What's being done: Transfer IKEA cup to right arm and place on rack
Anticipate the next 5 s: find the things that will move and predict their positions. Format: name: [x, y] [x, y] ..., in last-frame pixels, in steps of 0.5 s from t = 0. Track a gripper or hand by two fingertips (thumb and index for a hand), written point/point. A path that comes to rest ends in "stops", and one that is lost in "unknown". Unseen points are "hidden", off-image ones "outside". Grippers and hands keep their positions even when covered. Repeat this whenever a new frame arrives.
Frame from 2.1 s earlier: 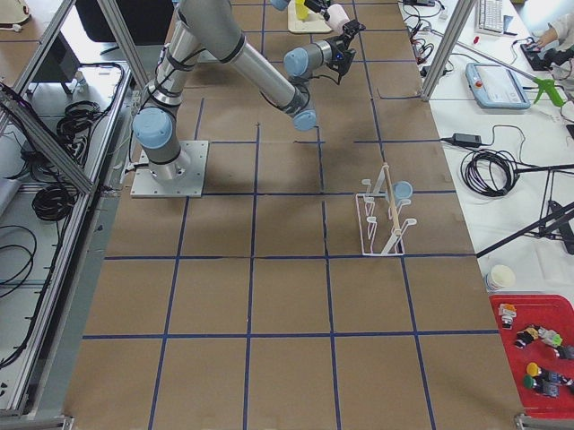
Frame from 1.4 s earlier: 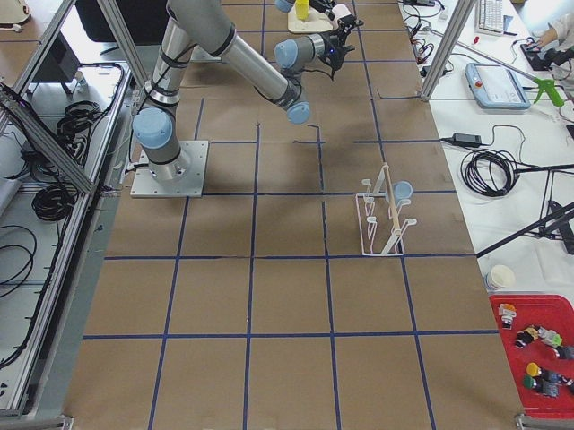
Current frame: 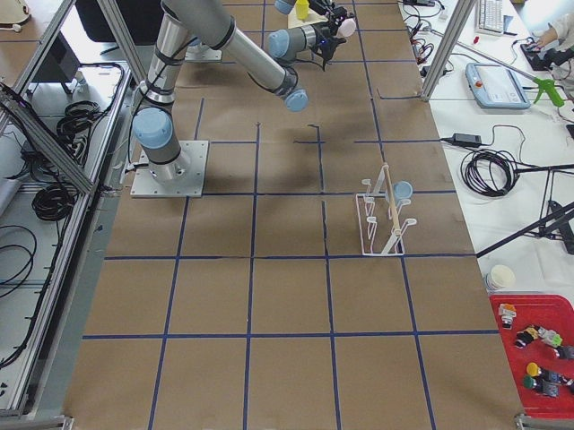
pale pink cup: [344, 26] [344, 26] [343, 25] [345, 26] [345, 26] [345, 25] [350, 25] [359, 24] [369, 33] [380, 47] [391, 73]
robot's left gripper: [334, 23]/[334, 23] [334, 23]/[334, 23] [334, 23]/[334, 22] [334, 22]/[334, 22] [334, 22]/[334, 22] [336, 21]/[332, 20] [342, 18]/[327, 13] [350, 9]/[337, 5] [356, 7]/[349, 4] [362, 7]/[360, 6] [356, 9]/[358, 11]
robot's right gripper: [353, 18]/[345, 40] [352, 18]/[344, 40] [351, 16]/[344, 37] [351, 16]/[344, 37] [352, 18]/[346, 36] [353, 18]/[347, 33] [352, 17]/[347, 33] [359, 14]/[354, 30] [377, 20]/[373, 37] [385, 35]/[385, 54] [395, 64]/[399, 82]

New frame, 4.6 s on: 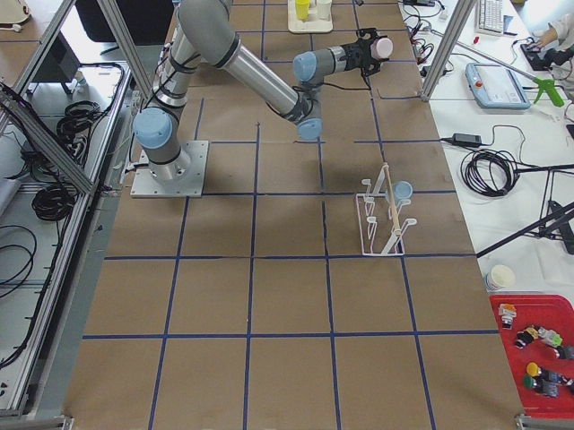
pale pink cup: [381, 49] [393, 78] [402, 107] [406, 142] [410, 176] [413, 199] [416, 208] [419, 215] [417, 215] [415, 215] [413, 220]
robot's left gripper: [361, 7]/[360, 6] [355, 10]/[357, 12] [346, 11]/[350, 18] [334, 1]/[339, 10] outside outside outside stops
robot's right gripper: [385, 37]/[387, 57] [397, 68]/[402, 85] [408, 94]/[415, 110] [415, 128]/[424, 146] [419, 165]/[430, 183] [421, 183]/[432, 202] [424, 194]/[435, 213] [425, 201]/[436, 220] [423, 202]/[433, 221] [421, 201]/[432, 220] [418, 198]/[431, 223]

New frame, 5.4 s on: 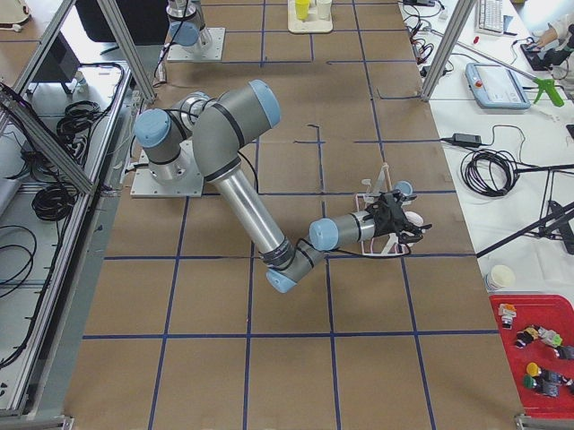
robot's right gripper: [418, 197]/[432, 224] [423, 190]/[438, 217] [431, 176]/[446, 206] [434, 172]/[445, 203] [418, 159]/[423, 190] [388, 123]/[392, 150] [338, 87]/[343, 111] [309, 52]/[317, 74] [299, 42]/[306, 62] [299, 52]/[305, 69] [299, 53]/[303, 70]

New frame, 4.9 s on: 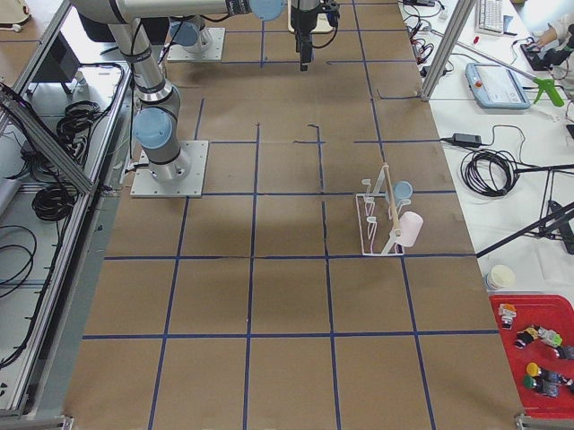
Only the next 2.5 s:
person's hand: [533, 47]/[527, 47] [538, 48]/[533, 47] [544, 49]/[539, 48] [540, 49]/[534, 48] stops

